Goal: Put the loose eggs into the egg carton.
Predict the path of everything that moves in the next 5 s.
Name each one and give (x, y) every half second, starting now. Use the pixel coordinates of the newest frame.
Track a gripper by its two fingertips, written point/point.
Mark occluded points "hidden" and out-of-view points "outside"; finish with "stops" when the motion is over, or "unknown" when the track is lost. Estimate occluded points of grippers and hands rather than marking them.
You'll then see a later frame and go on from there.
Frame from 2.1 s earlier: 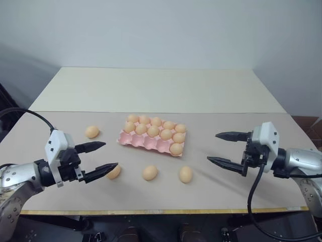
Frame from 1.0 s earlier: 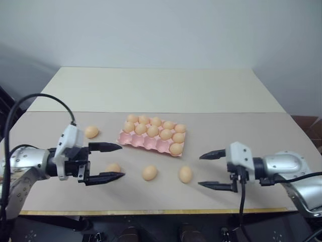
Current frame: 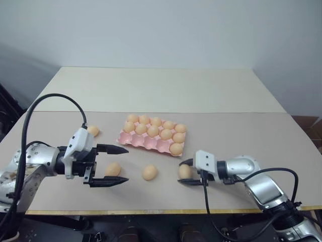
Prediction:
brown egg: (185, 172) (169, 140) (163, 143) stops
brown egg: (150, 172) (150, 172) (150, 172) (150, 172) (150, 172) (150, 172) (149, 164) (148, 149) (146, 134) (149, 142) (149, 142)
left gripper: (129, 152)/(129, 179) (122, 122)/(132, 144) (119, 126)/(129, 147) (114, 132)/(121, 155) (115, 140)/(118, 165) (116, 149)/(115, 176) (115, 147)/(115, 173) (111, 135)/(116, 158) (106, 124)/(116, 143) (105, 127)/(115, 147) (100, 136)/(109, 156)
right gripper: (179, 164)/(178, 180) (166, 130)/(159, 146) (171, 128)/(162, 147) (181, 131)/(174, 153) (175, 139)/(171, 163) (168, 146)/(168, 172) (152, 146)/(153, 169) (149, 137)/(147, 155) (146, 128)/(141, 141) (170, 128)/(164, 149) (210, 135)/(204, 157)

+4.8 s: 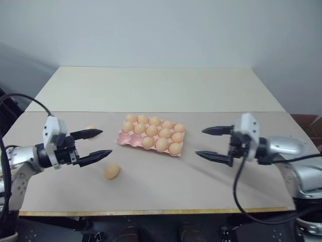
brown egg: (113, 171) (113, 171) (113, 166) (114, 162) (137, 136) (140, 137) (138, 139) (139, 139) (140, 139) stops
brown egg: (92, 132) (92, 132) (92, 131) (93, 131) (95, 131) hidden hidden hidden (97, 130) (107, 126) (117, 122)
left gripper: (103, 131)/(112, 151) (94, 143)/(103, 163) (107, 148)/(114, 163) (120, 152)/(125, 163) (143, 129)/(149, 138) (142, 112)/(154, 126) (117, 112)/(131, 127) (95, 118)/(111, 132) (84, 119)/(102, 129) (103, 117)/(115, 126) (122, 116)/(129, 123)
right gripper: (202, 131)/(195, 152) (223, 141)/(217, 163) (221, 140)/(215, 162) (219, 138)/(212, 162) (217, 137)/(210, 161) (217, 136)/(209, 160) (215, 137)/(208, 161) (212, 139)/(207, 163) (211, 139)/(205, 163) (210, 137)/(204, 162) (209, 136)/(203, 161)

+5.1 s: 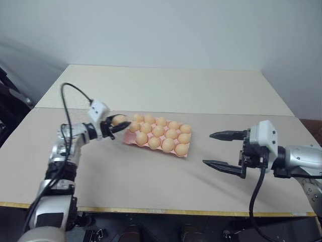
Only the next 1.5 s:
brown egg: (119, 122) (131, 134) (127, 138) (127, 138)
left gripper: (125, 116)/(131, 122) (134, 119)/(143, 131) (111, 118)/(123, 134) (90, 130)/(102, 148)
right gripper: (209, 136)/(202, 161) (211, 135)/(203, 160) (212, 133)/(204, 156) (213, 132)/(205, 153)

